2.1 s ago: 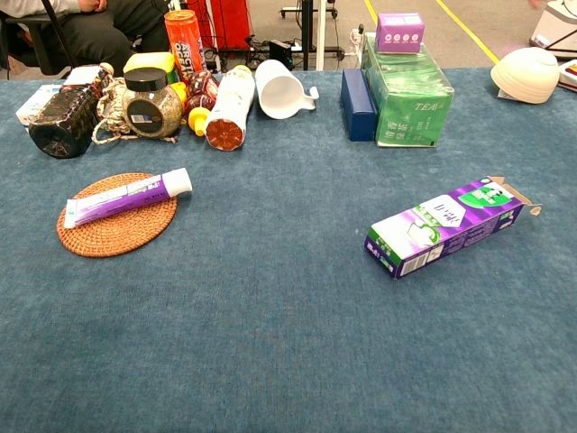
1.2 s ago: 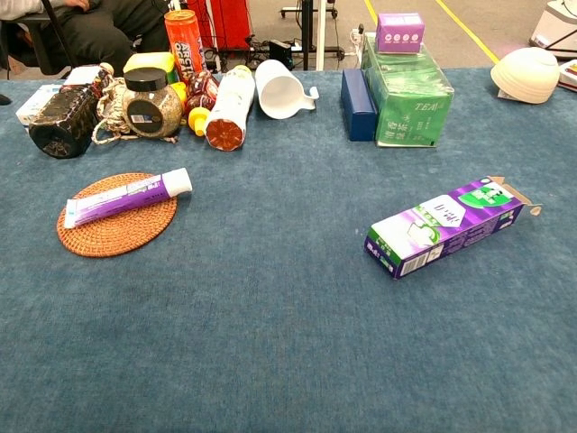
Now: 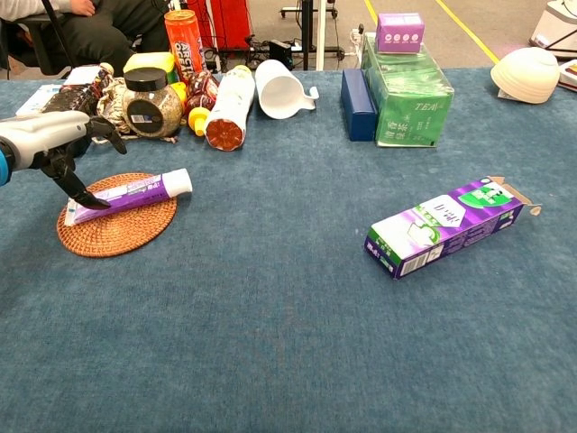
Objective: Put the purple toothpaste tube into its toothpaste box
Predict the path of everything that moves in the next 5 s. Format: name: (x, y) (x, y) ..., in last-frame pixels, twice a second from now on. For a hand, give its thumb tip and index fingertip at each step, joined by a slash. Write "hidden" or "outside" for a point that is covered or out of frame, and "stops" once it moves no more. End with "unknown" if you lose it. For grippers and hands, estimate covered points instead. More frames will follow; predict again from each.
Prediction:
purple toothpaste tube: (129, 197) (133, 194) (133, 192) (128, 185) (105, 157) (50, 92) (8, 36) (0, 20) (0, 20) (0, 25) (0, 30)
purple toothpaste box: (445, 226) (445, 226) (445, 226) (445, 226) (445, 226) (445, 226) (445, 226) (446, 227) (446, 228) (500, 250) (533, 257)
left robot hand: (109, 207)/(124, 152) (119, 216)/(130, 168) (125, 210)/(131, 177) (120, 198)/(122, 172) (98, 171)/(100, 146) (45, 109)/(43, 80) outside outside outside outside outside
right robot hand: outside outside outside outside outside outside (510, 245)/(434, 168) (447, 276)/(359, 205) (415, 290)/(347, 231) (480, 286)/(408, 229) (542, 264)/(479, 222)

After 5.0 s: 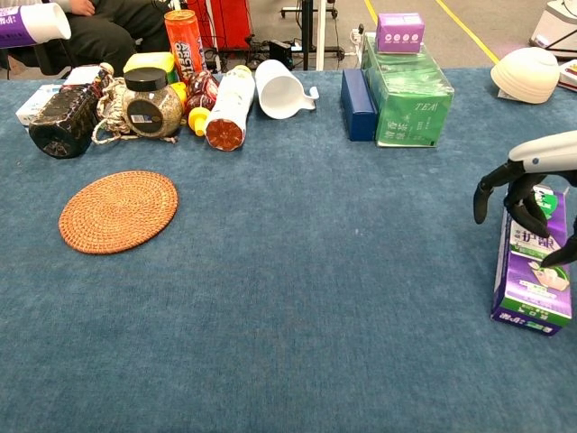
purple toothpaste tube: (0, 30) (0, 33) (0, 34) (0, 37) (0, 39) (0, 41) (0, 45) (0, 44) (0, 47) (0, 50) (0, 53)
purple toothpaste box: (533, 257) (538, 258) (559, 251) (575, 238) (575, 235) (575, 235) (575, 235) (568, 238) (554, 246) (544, 253) (544, 253)
right robot hand: (542, 264)/(479, 222) (522, 282)/(458, 241) (547, 307)/(497, 273) (575, 288)/(550, 257) (575, 253)/(556, 216) outside outside outside (567, 244)/(519, 195) (552, 235)/(476, 176) (575, 245)/(494, 167)

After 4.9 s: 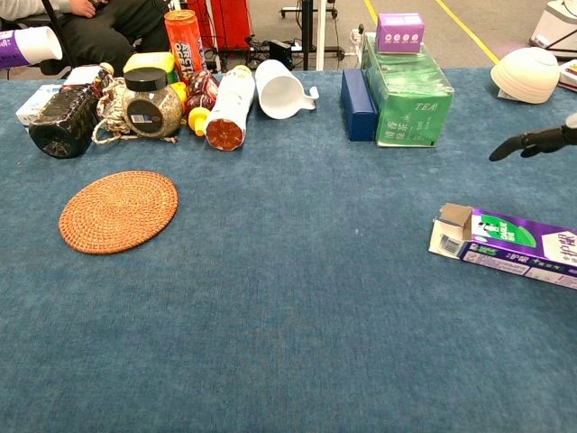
purple toothpaste tube: (0, 52) (0, 55) (0, 58) (0, 57) (0, 54) (3, 57) (29, 75) (100, 86) (149, 104) (184, 123) (201, 128)
purple toothpaste box: (544, 253) (544, 253) (548, 252) (546, 247) (522, 224) (502, 189) (450, 162) (396, 151) (386, 142) (378, 144) (373, 147)
left robot hand: outside outside outside outside outside outside (26, 91)/(25, 61) (88, 99)/(92, 70) (140, 118)/(144, 88) (176, 137)/(177, 108) (193, 142)/(194, 113)
right robot hand: (575, 236)/(490, 160) (575, 280)/(508, 197) (575, 279)/(517, 195) (571, 268)/(510, 196) (545, 243)/(514, 195) (517, 212)/(490, 159) (461, 186)/(439, 131) (408, 174)/(391, 120) (397, 166)/(383, 112) (389, 169)/(375, 114) (384, 173)/(369, 117)

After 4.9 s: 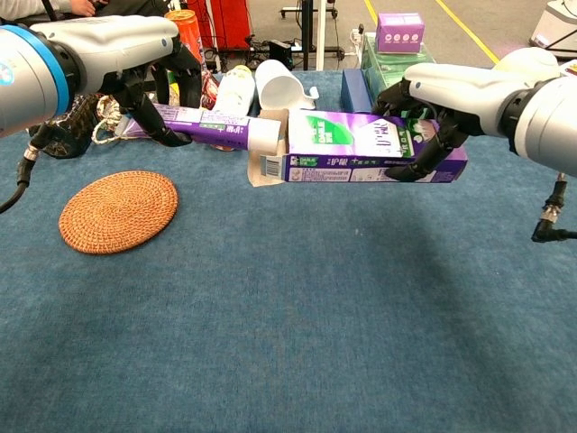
purple toothpaste tube: (198, 127) (212, 132) (222, 126) (239, 127) (259, 124) (272, 119) (333, 89) (387, 101) (400, 169) (393, 215) hidden
purple toothpaste box: (374, 147) (369, 149) (370, 146) (365, 143) (356, 138) (361, 129) (376, 101) (395, 97) (398, 168) (390, 214) (389, 221)
left robot hand: (190, 141)/(191, 112) (203, 146)/(205, 115) (211, 140)/(212, 110) (229, 145)/(230, 113) (242, 139)/(246, 100) (239, 110)/(256, 35) outside outside outside outside outside
right robot hand: (385, 172)/(371, 117) (379, 174)/(365, 118) (380, 172)/(368, 117) (375, 169)/(367, 113) (366, 165)/(359, 110) (371, 157)/(369, 99) (387, 131)/(390, 77) (406, 128)/(408, 74) (409, 190)/(396, 139) (408, 234)/(375, 152) (464, 186)/(425, 82)

